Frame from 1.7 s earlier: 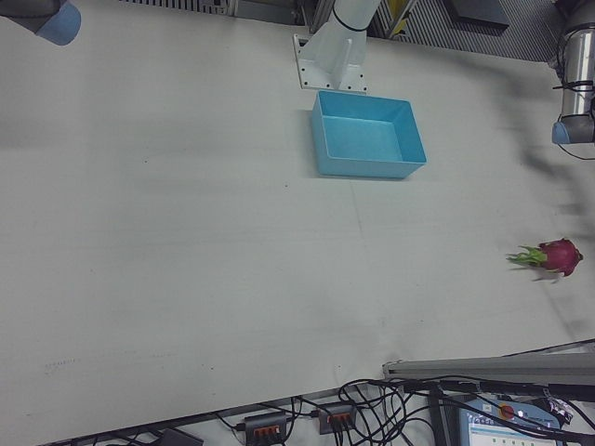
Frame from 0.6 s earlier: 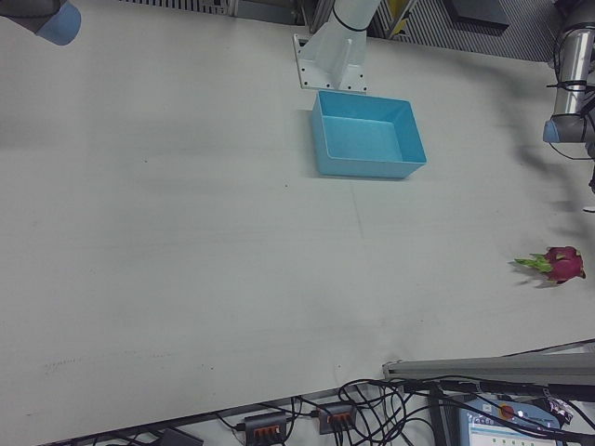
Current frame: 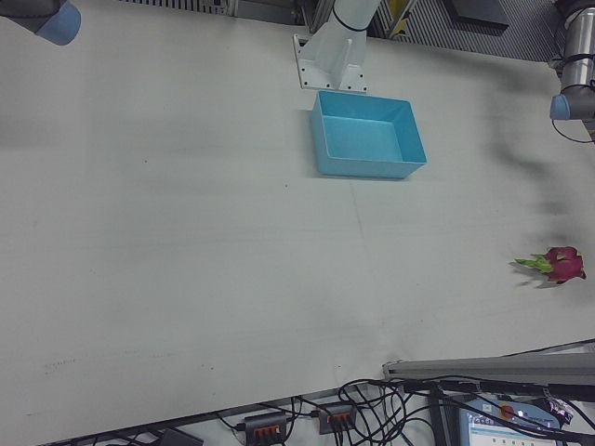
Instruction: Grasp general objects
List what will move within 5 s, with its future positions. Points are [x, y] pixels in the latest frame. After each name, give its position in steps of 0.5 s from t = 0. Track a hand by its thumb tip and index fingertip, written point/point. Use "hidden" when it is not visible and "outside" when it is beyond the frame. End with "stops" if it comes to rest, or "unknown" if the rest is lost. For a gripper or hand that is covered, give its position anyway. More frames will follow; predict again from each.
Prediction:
white robot hand: outside outside outside [551, 214]/[593, 272] [544, 222]/[588, 283] [536, 230]/[583, 294] [531, 237]/[581, 301] [531, 239]/[587, 301] [532, 241]/[593, 301] [531, 242]/[587, 303] [530, 243]/[580, 306]

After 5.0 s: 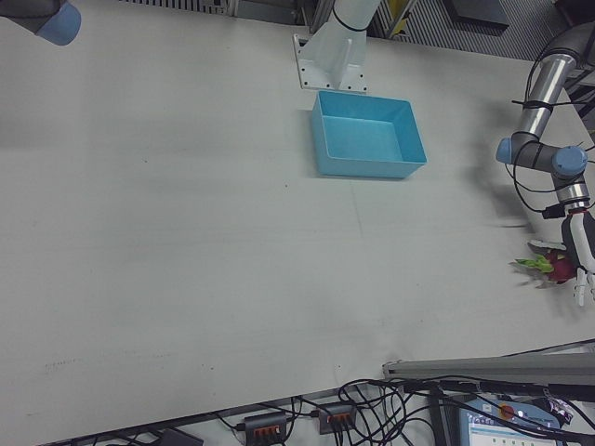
red dragon fruit: [558, 266] [560, 267] [562, 267] [562, 267] [566, 263] [570, 255] [569, 238] [569, 221] [535, 193] [482, 156] [437, 120]
white robot hand: [530, 242]/[580, 306] [531, 244]/[581, 304] [531, 245]/[578, 299] [530, 245]/[564, 285] [532, 241]/[566, 280] [537, 232]/[570, 272] [543, 211]/[572, 255] [550, 189]/[573, 238] [522, 162]/[532, 207] [475, 132]/[471, 165] [435, 106]/[423, 124]

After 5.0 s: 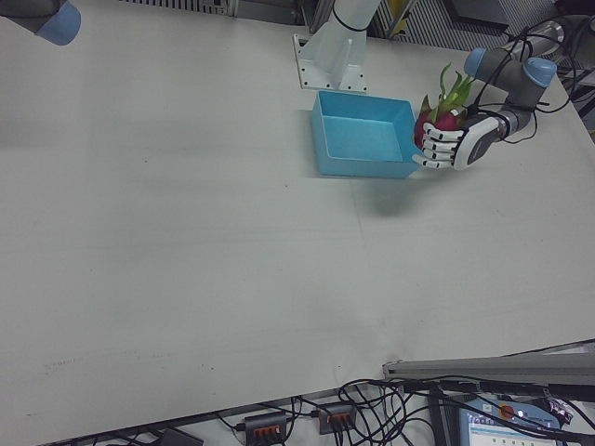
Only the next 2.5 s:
red dragon fruit: [439, 122] [418, 107] [397, 92] [386, 85] stops
white robot hand: [437, 107]/[425, 125] [417, 95]/[403, 109] [396, 84]/[381, 92] [387, 78]/[372, 85] stops

